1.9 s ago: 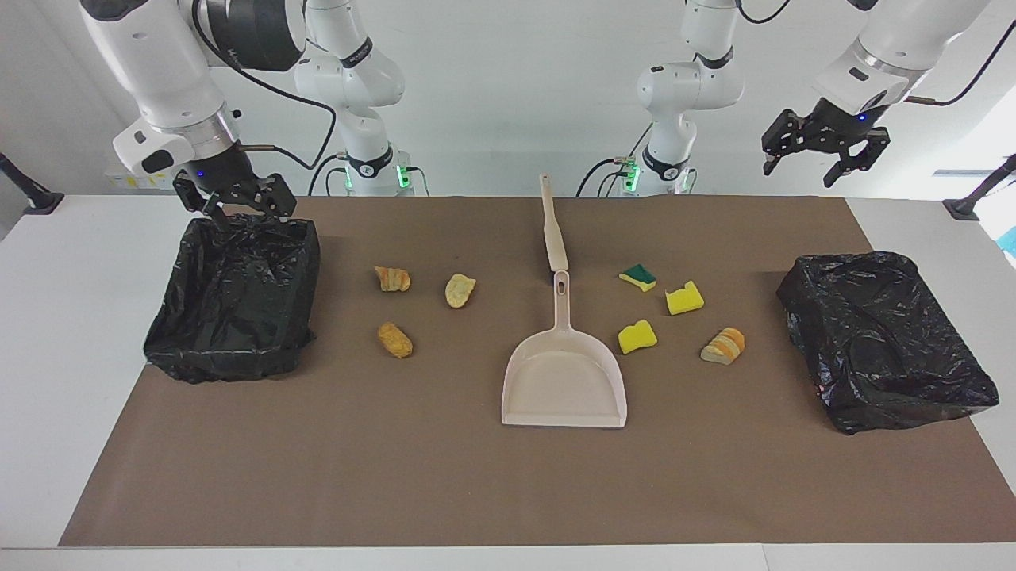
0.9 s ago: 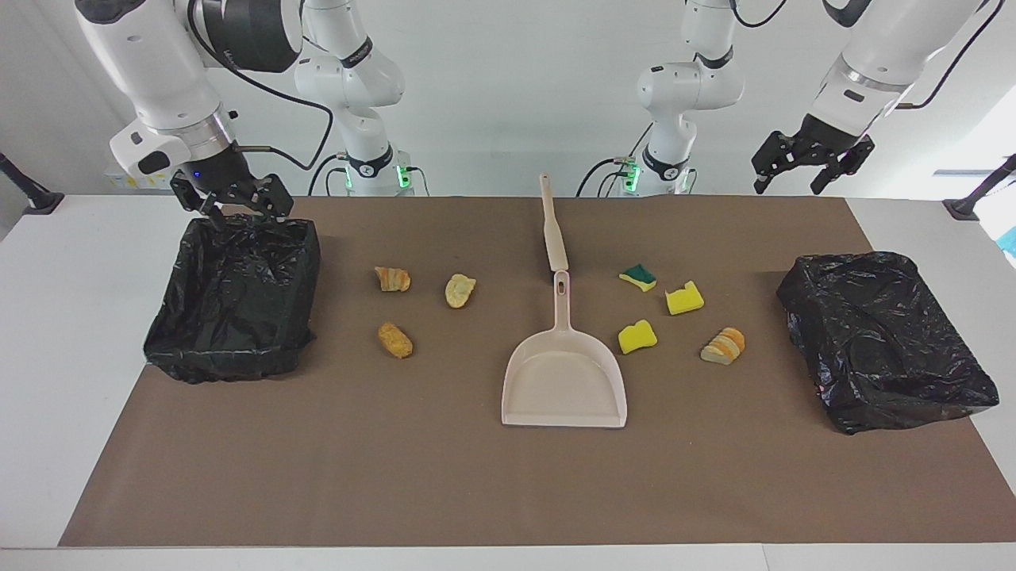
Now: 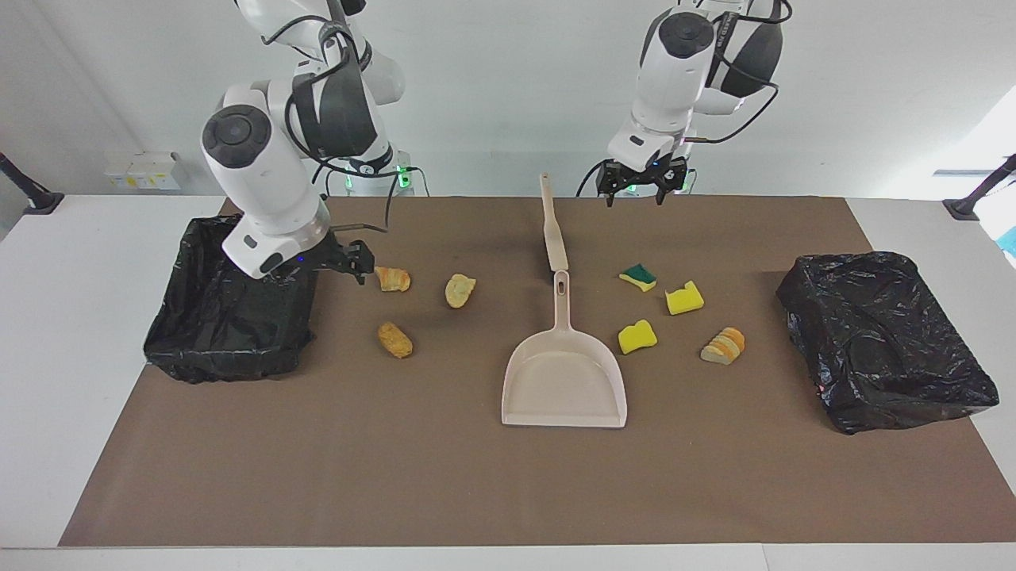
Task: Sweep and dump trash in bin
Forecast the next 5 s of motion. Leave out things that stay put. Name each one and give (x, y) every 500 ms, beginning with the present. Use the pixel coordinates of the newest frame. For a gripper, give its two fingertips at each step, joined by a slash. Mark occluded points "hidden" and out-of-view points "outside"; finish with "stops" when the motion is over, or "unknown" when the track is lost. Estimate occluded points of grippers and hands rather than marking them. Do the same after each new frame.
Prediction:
beige hand brush: (552, 230) (552, 230) (552, 230) (552, 230) (562, 231) (633, 235) (724, 265) (756, 293) (757, 309) (756, 325) (746, 327)
robot's left gripper: (613, 204)/(659, 202) (549, 204)/(589, 202) (530, 200)/(566, 200) (536, 203)/(556, 204) (548, 202)/(558, 202) (625, 187)/(636, 186) (718, 220)/(730, 219) (746, 254)/(759, 253) (743, 265)/(756, 266) (744, 286)/(758, 287) (737, 292)/(749, 293)
robot's right gripper: (304, 281)/(357, 279) (361, 315)/(411, 316) (405, 324)/(453, 327) (404, 324)/(452, 327) (407, 324)/(455, 326) (444, 318)/(492, 322) (534, 294)/(579, 298) (542, 302)/(578, 306) (541, 305)/(571, 307) (548, 306)/(562, 306) (523, 304)/(537, 301)

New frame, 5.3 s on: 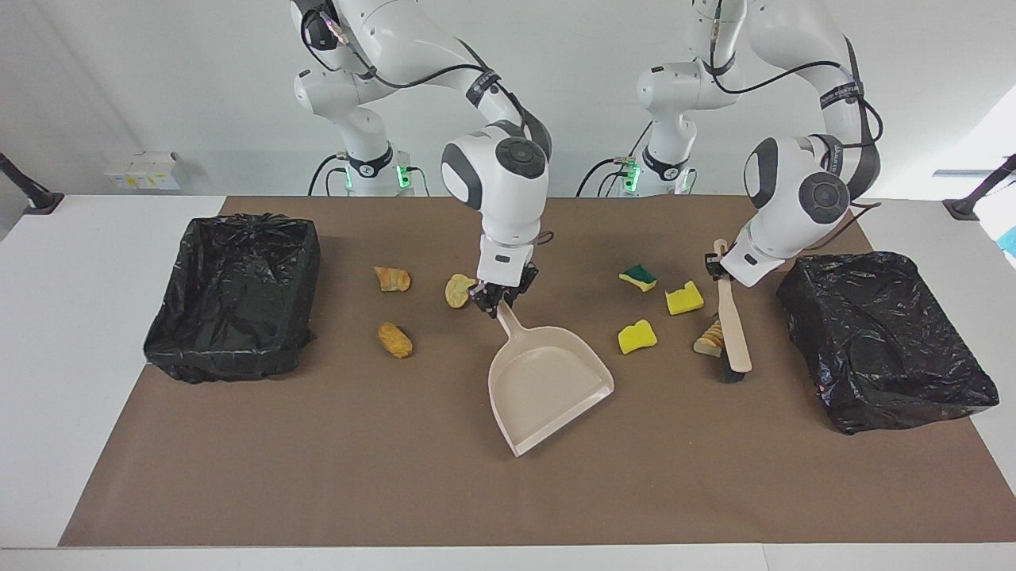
beige dustpan: (543, 377) (537, 366) (540, 344) (555, 333) (560, 327) (557, 321) (544, 315) (536, 306) (537, 300) stops
beige hand brush: (730, 317) (735, 300) (729, 283) (690, 286) (644, 285) (640, 281) (681, 280) (662, 286) (613, 280) (624, 253) (641, 227)
yellow sponge piece: (638, 336) (638, 336) (638, 336) (638, 336) (630, 338) (622, 337) (624, 333) (615, 332) (586, 320) (563, 306) (558, 298)
yellow sponge piece: (684, 298) (673, 295) (659, 290) (652, 289) (634, 282) (621, 277) (619, 278) (609, 274) (591, 268) stops
green and yellow sponge piece: (638, 278) (637, 277) (637, 276) (633, 274) (617, 267) (604, 261) (603, 260) (602, 257) stops
orange striped bread piece: (713, 338) (698, 325) (683, 312) (673, 312) (647, 307) (629, 304) (627, 305) (614, 305) (574, 298) (542, 289) (537, 282)
robot's left gripper: (713, 275)/(724, 275) (699, 249)/(710, 247) (712, 248)/(722, 245) (674, 251)/(684, 250) (613, 247)/(623, 247) (614, 236)/(626, 236) (673, 245)/(684, 244) (645, 258)/(656, 257) (590, 242)/(601, 243) (606, 225)/(616, 223) (619, 183)/(627, 176)
robot's right gripper: (488, 318)/(501, 311) (460, 333)/(468, 321) (480, 330)/(483, 318) (491, 327)/(493, 315) (494, 326)/(495, 314) (495, 326)/(496, 314) (471, 314)/(471, 302) (465, 304)/(465, 292) (475, 304)/(474, 293) (478, 305)/(477, 294) (470, 305)/(468, 293)

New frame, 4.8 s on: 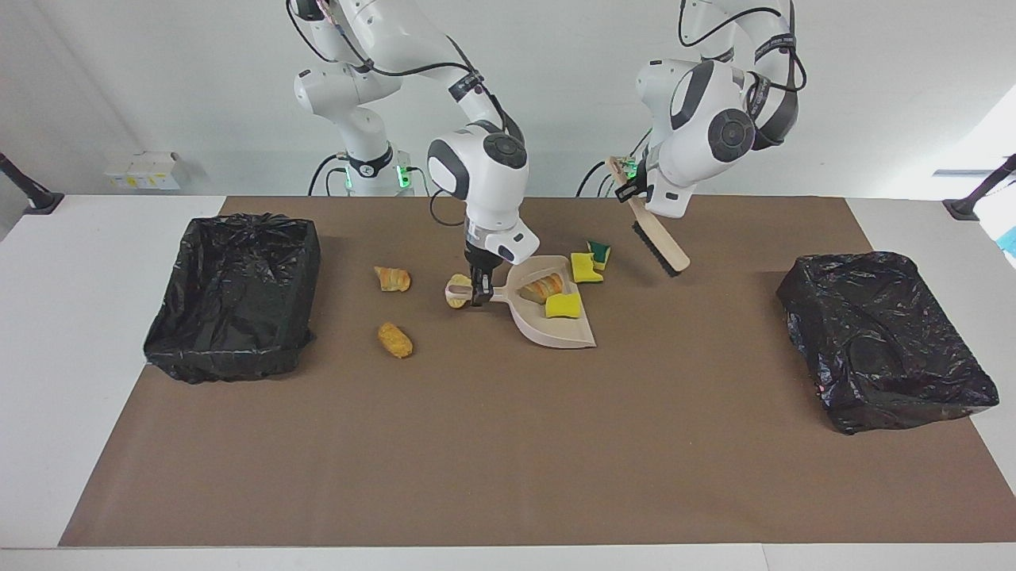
beige dustpan: (540, 300) (530, 285) (523, 276) (519, 281) (516, 286) (500, 286) (439, 290) (319, 287) (261, 273) (210, 260) (182, 252)
beige hand brush: (652, 227) (624, 227) (590, 238) (567, 255) (600, 258) (632, 262) (666, 290) (708, 312) (696, 319) (660, 311) (640, 306)
yellow sponge piece: (562, 306) (552, 287) (545, 283) (540, 298) (534, 305) (516, 309) (456, 317) (333, 316) (277, 300) (230, 296) (205, 293)
yellow sponge piece: (586, 268) (585, 268) (554, 274) (508, 285) (505, 291) (488, 290) (428, 295) (308, 292) (250, 279) (210, 265) (190, 258)
green and yellow sponge piece: (597, 254) (597, 254) (578, 266) (551, 290) (556, 301) (543, 304) (486, 312) (367, 306) (309, 289) (261, 293) (235, 296)
orange striped bread piece: (541, 289) (530, 272) (523, 262) (522, 266) (522, 273) (508, 273) (458, 276) (343, 273) (285, 259) (251, 260) (235, 262)
robot's left gripper: (622, 196)/(631, 191) (597, 188)/(604, 181) (558, 209)/(566, 204) (550, 220)/(561, 220) (585, 216)/(596, 216) (619, 217)/(632, 217) (658, 244)/(671, 244) (697, 266)/(710, 267) (671, 270)/(683, 271) (629, 261)/(641, 261) (629, 262)/(641, 262)
robot's right gripper: (477, 306)/(476, 294) (465, 297)/(461, 286) (469, 290)/(465, 280) (463, 294)/(459, 283) (455, 297)/(453, 287) (432, 289)/(431, 278) (355, 289)/(359, 276) (237, 286)/(242, 273) (127, 256)/(132, 243) (95, 227)/(102, 213) (99, 208)/(108, 195)

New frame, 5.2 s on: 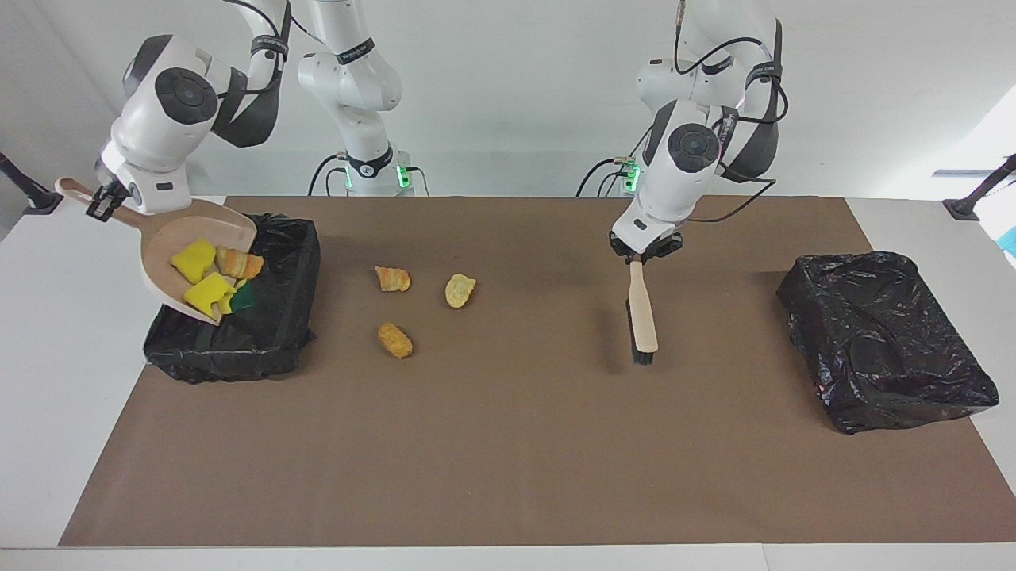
beige dustpan: (183, 252) (157, 225) (171, 239) (198, 245) (224, 251) (290, 297) (362, 343) (486, 381) (560, 397) (568, 398) (568, 398)
beige hand brush: (640, 306) (576, 263) (567, 249) (566, 247) (565, 246) (565, 246) (565, 246) (565, 246) hidden hidden (565, 246)
yellow sponge piece: (194, 260) (203, 249) (221, 262) hidden hidden hidden (243, 276) stops
orange striped bread piece: (238, 263) (284, 266) (284, 266) (284, 266) (284, 266) hidden (284, 266) stops
robot's left gripper: (623, 259)/(635, 260) (560, 219)/(571, 219) (557, 212)/(567, 212) (550, 213)/(577, 213) (584, 234)/(624, 233) (693, 250)/(737, 254) (735, 230)/(787, 234) stops
robot's right gripper: (89, 201)/(99, 188) (61, 174)/(71, 162) (78, 201)/(85, 187) (86, 191)/(95, 178) (174, 220)/(188, 211) (275, 248)/(292, 242) (374, 279)/(391, 277) (482, 306)/(497, 306) (557, 326)/(572, 327) (535, 320)/(579, 322) (452, 302)/(504, 298)

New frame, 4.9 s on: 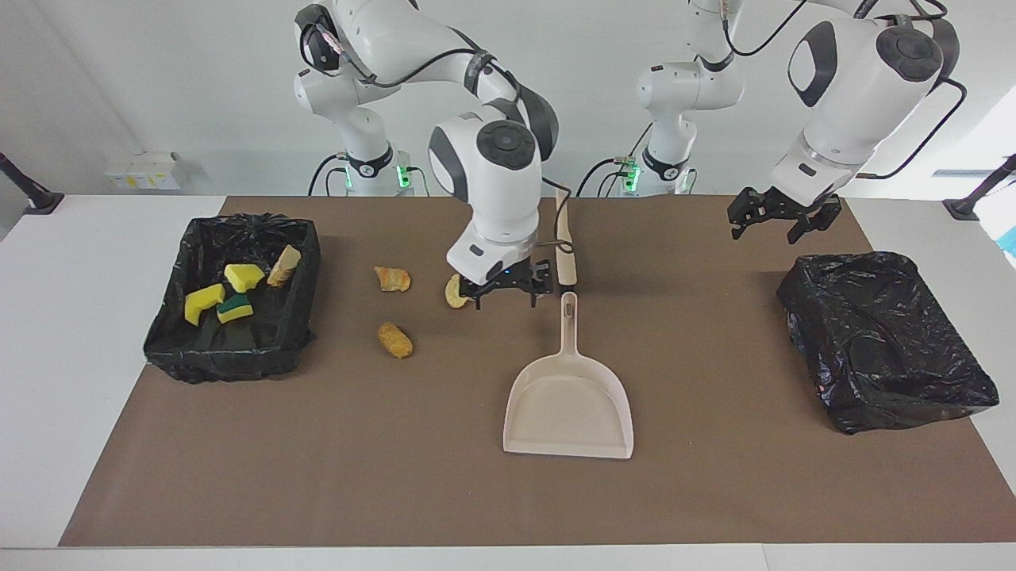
robot's right gripper: (484, 307)/(534, 305) (375, 298)/(429, 286) (270, 298)/(329, 286) (229, 265)/(291, 264) (212, 262)/(271, 264) (218, 242)/(277, 244) (230, 228)/(286, 230) (231, 228)/(287, 230) (232, 229)/(287, 230) (317, 235)/(370, 233) (440, 220)/(486, 224)

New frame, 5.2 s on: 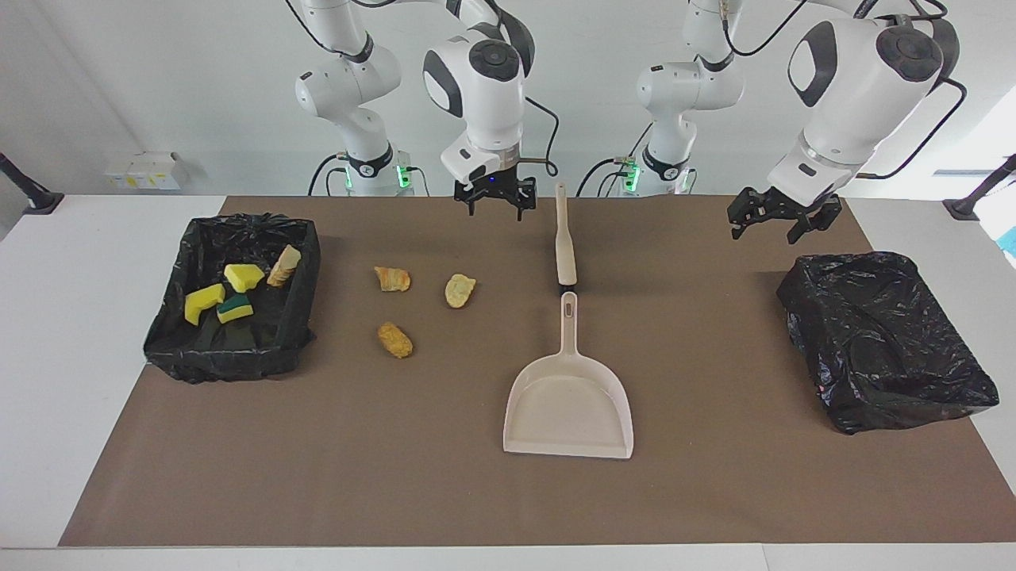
beige hand brush: (565, 246) (565, 246) (565, 246) (565, 246) (565, 246) (559, 247) (534, 248) (422, 250) (388, 249) (387, 250) (403, 259)
small croissant piece: (392, 279) (392, 279) (392, 279) (392, 279) (392, 279) (392, 279) (392, 279) (392, 279) (392, 279) (397, 280) (414, 285)
robot's left gripper: (738, 236)/(790, 239) (738, 236)/(790, 239) (738, 236)/(790, 239) (738, 236)/(790, 239) (738, 236)/(790, 239) (737, 235)/(789, 239) (674, 242)/(727, 248) (572, 287)/(620, 298) (548, 318)/(592, 330) (549, 322)/(584, 332) (585, 321)/(600, 328)
robot's right gripper: (468, 215)/(512, 220) (516, 203)/(556, 206) (540, 211)/(576, 212) (547, 217)/(576, 218) (555, 218)/(572, 219) (555, 216)/(565, 217) (509, 206)/(520, 209) (434, 209)/(444, 214) (398, 211)/(407, 217) (398, 221)/(408, 224) (422, 230)/(432, 232)

